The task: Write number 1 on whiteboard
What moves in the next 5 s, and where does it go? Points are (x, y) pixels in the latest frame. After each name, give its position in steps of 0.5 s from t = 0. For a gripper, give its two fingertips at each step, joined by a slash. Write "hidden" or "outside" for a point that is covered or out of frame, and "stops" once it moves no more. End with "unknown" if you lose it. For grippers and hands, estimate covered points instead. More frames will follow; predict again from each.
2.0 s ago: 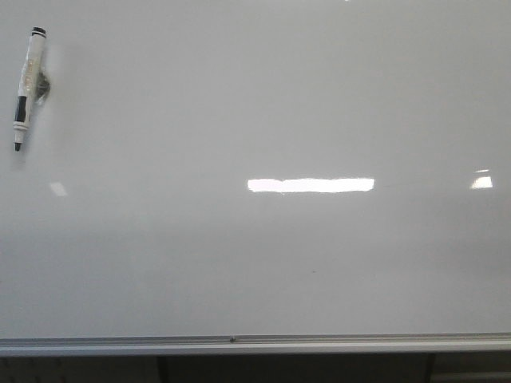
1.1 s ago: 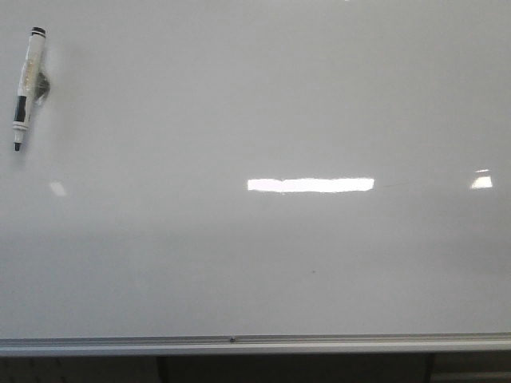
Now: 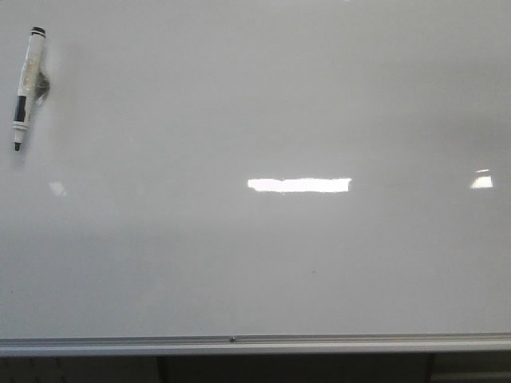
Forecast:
white marker with taped magnet: (28, 88) (28, 88) (28, 88) (28, 88) (28, 88) (28, 88) (28, 88) (29, 85) (9, 50) (19, 11) (71, 12)
robot's left gripper: outside outside outside outside outside outside/(32, 116) (0, 106)/(45, 106) (13, 113)/(36, 113) (7, 100)/(17, 100) outside (26, 64)/(25, 69)

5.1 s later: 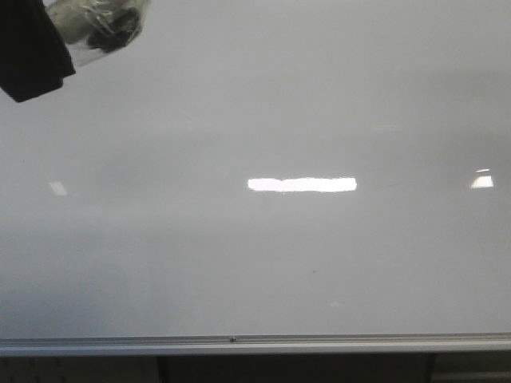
white marker with taped magnet: (86, 16) (93, 13) (99, 11) (99, 11) (99, 11) (112, 11) (220, 10) (369, 2) hidden (509, 15) (506, 19)
robot's left gripper: (34, 70)/(32, 76) (37, 73)/(33, 80) (59, 61)/(56, 68) (61, 60)/(57, 67) (61, 60)/(57, 67) (62, 58)/(55, 70) outside outside stops

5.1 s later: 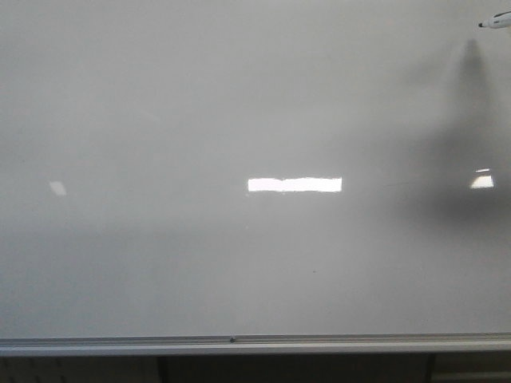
white marker with taped magnet: (505, 20) (504, 15) (501, 36) (501, 111) (488, 43) (429, 19) (394, 4) (394, 4) (390, 7) (382, 10) hidden
robot's left gripper: outside outside outside outside outside outside outside outside/(320, 1) (309, 10)/(309, 13) (235, 1)/(240, 3) outside

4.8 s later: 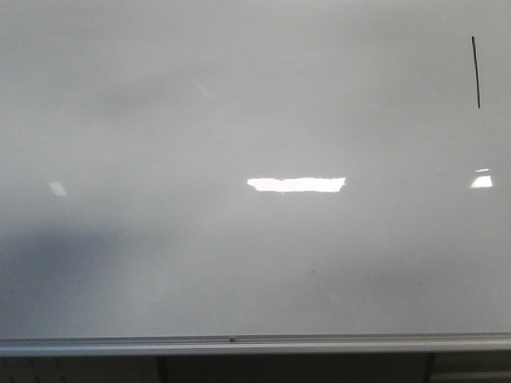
white marker with taped magnet: hidden (2, 20) (7, 79) (5, 95) (4, 162) (3, 174) stops
robot's left gripper: outside outside outside outside/(2, 117) outside/(11, 116) outside outside stops

